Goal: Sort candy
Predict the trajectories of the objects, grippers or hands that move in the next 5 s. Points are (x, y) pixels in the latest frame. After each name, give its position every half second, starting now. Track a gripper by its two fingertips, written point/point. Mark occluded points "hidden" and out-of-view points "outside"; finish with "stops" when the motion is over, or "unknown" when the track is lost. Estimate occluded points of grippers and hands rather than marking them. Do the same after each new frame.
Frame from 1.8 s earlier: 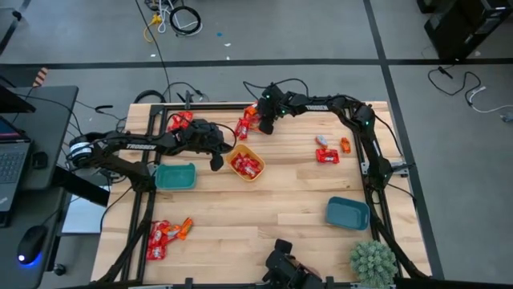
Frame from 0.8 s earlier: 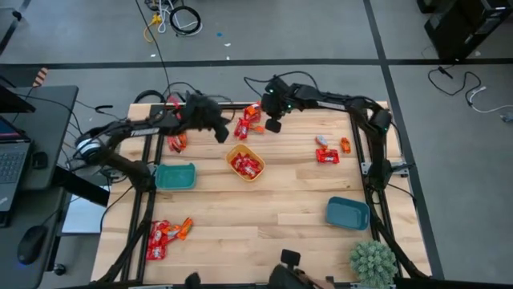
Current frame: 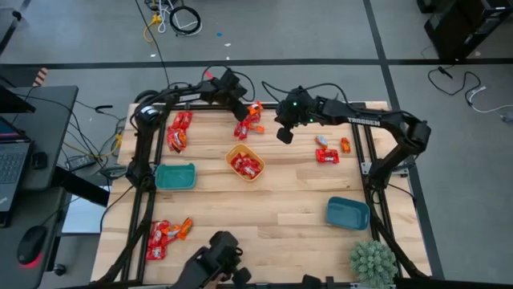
red candy packet: (252, 117) (253, 118) (257, 123) (256, 124) (256, 125) (257, 125) (260, 122) (268, 119) (263, 131) (251, 155) (249, 164)
orange candy packet: (253, 109) (255, 109) (259, 115) (260, 116) (260, 116) (261, 117) (262, 116) stops
robot's left gripper: (243, 109)/(243, 109) (245, 109)/(245, 109) (251, 121)/(251, 121) (251, 118)/(251, 118) (250, 120)/(250, 120) (252, 120)/(252, 120) (256, 121)/(256, 121) (253, 104)/(253, 104) (243, 100)/(243, 100) (228, 126)/(228, 126) (227, 134)/(227, 134)
robot's right gripper: (275, 121)/(275, 121) (276, 122)/(276, 122) (276, 124)/(276, 124) (271, 125)/(272, 123) (266, 126)/(270, 121) (263, 123)/(267, 118) (267, 122)/(268, 120) (277, 118)/(277, 118) (267, 131)/(267, 131) (253, 156)/(253, 156) (251, 164)/(252, 161)

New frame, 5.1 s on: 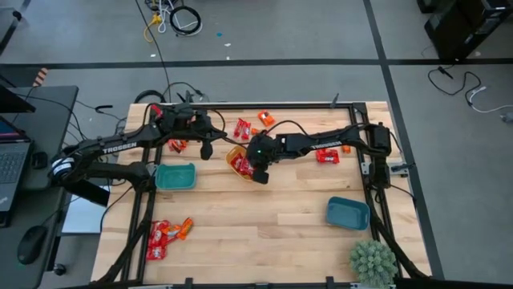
small orange candy bar: (182, 138) (182, 138) (182, 138) (185, 140) (187, 142) (195, 142) (195, 142) (195, 142) hidden (195, 142) (195, 142)
orange and brown candy bar: (178, 141) (178, 141) (178, 141) (178, 142) (178, 143) (178, 144) (179, 146) (181, 149) stops
robot's left gripper: (227, 134)/(227, 134) (217, 133)/(217, 133) (195, 130)/(195, 130) (178, 132)/(178, 132) (191, 132)/(191, 132) (182, 127)/(185, 130) (176, 132)/(183, 136) (181, 134)/(187, 138) (188, 137)/(188, 138) (192, 123)/(192, 123) (180, 140)/(181, 141)
robot's right gripper: (251, 165)/(252, 161) (255, 162)/(255, 162) (260, 170)/(260, 170) (259, 172)/(259, 172) stops

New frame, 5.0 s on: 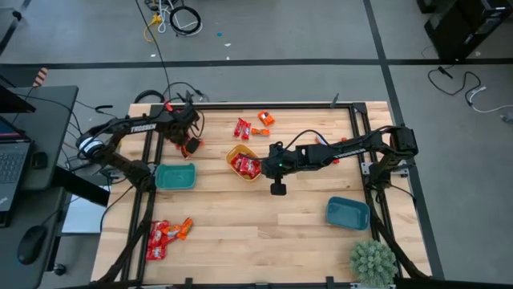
red candy packet: hidden hidden hidden hidden (178, 127) (180, 126) (241, 140) (243, 153) (244, 160) stops
robot's left gripper: (180, 140)/(181, 141) (203, 130)/(203, 131) (206, 122)/(209, 126) (201, 128)/(209, 137) (204, 130)/(206, 132) (214, 123)/(214, 124) (236, 150)/(236, 150) (240, 164)/(240, 164) (238, 162)/(238, 164) (239, 152)/(240, 160) (211, 136)/(211, 136)
robot's right gripper: (263, 174)/(263, 174) (262, 174)/(262, 174) (262, 174)/(262, 174) (262, 176)/(262, 175) (262, 175)/(262, 175) (269, 168)/(269, 168) (274, 157)/(274, 157) stops

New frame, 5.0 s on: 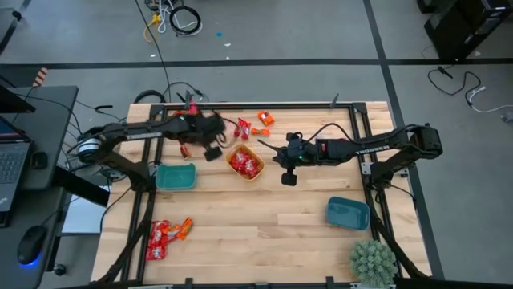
robot's left gripper: (211, 136)/(211, 136) (179, 130)/(180, 131) (174, 131)/(179, 138) (172, 128)/(178, 134) (173, 130)/(179, 136) (177, 132)/(181, 136) (183, 128)/(183, 128) (182, 123)/(183, 124) (178, 122)/(183, 129) (180, 120)/(185, 127) (177, 120)/(177, 120)

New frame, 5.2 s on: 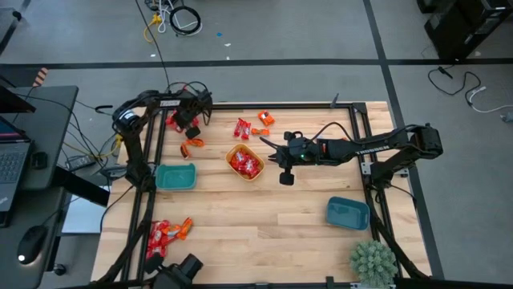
red candy packet: (177, 125) (191, 131) (197, 135) (197, 135) (206, 134) (229, 133) (239, 143) (245, 155) hidden hidden (244, 152)
robot's left gripper: (179, 123)/(179, 123) (195, 131)/(195, 131) (204, 133)/(205, 135) (199, 130)/(204, 136) (202, 130)/(203, 131) (221, 129)/(221, 130) (244, 157)/(244, 158) (246, 165)/(246, 167) (246, 156)/(245, 162) (246, 159)/(246, 160) (241, 163)/(241, 163)
robot's right gripper: (269, 160)/(269, 159) (269, 160)/(269, 159) (270, 161)/(270, 159) (270, 161)/(270, 158) (271, 160)/(271, 158) (279, 154)/(279, 154) (281, 157)/(281, 156) (280, 156)/(281, 155) (278, 158)/(279, 152) (271, 159)/(271, 159) (265, 162)/(265, 162)

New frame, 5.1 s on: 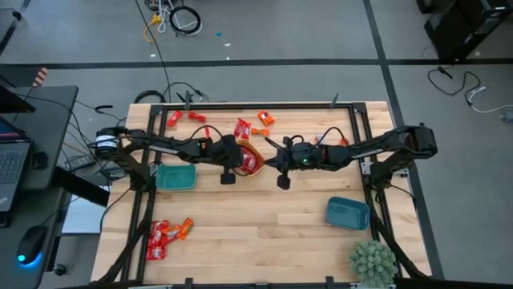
orange candy packet: (185, 228) (185, 228) (185, 228) (185, 228) (185, 228) (185, 228) (185, 228) (187, 228) (191, 229) (196, 230) (205, 218)
robot's left gripper: (242, 162)/(242, 162) (246, 156)/(246, 156) (251, 156)/(251, 156) (244, 152)/(244, 152) (219, 175)/(219, 175) (195, 202)/(195, 202) (175, 219)/(175, 219) (150, 232)/(150, 232) (155, 230)/(155, 230) (183, 224)/(183, 224) (201, 213)/(201, 213)
robot's right gripper: (264, 163)/(264, 163) (263, 151)/(263, 151) (259, 158)/(259, 158) (259, 158)/(259, 158) (259, 158)/(259, 158) (257, 162)/(257, 162) (255, 169)/(255, 169) (259, 177)/(259, 177) stops

